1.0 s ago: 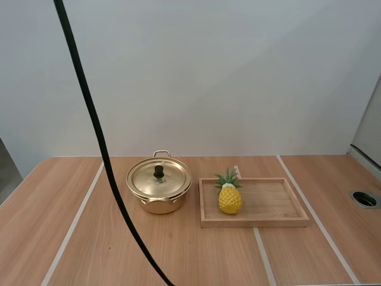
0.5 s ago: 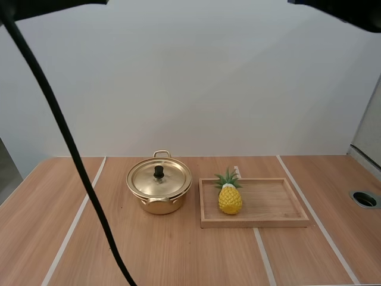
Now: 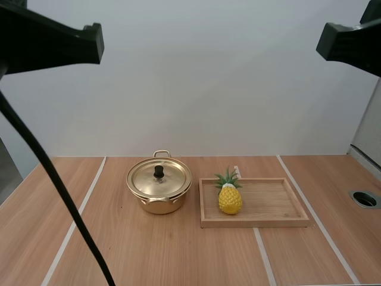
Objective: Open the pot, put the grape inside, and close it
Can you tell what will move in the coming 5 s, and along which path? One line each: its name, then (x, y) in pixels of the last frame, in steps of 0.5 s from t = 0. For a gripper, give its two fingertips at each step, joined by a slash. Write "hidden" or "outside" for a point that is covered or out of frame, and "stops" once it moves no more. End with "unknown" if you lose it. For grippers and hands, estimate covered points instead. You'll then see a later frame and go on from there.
robot's left gripper: outside (12, 1)/(12, 1) (57, 83)/(57, 83) (90, 143)/(90, 143) (100, 167)/(100, 167) (107, 191)/(107, 191) (108, 202)/(108, 202) stops
robot's right gripper: (373, 9)/(373, 9) (377, 36)/(377, 36) (357, 58)/(357, 58) (294, 138)/(294, 138) (283, 167)/(283, 167) (274, 198)/(274, 198) (270, 212)/(270, 212) stops

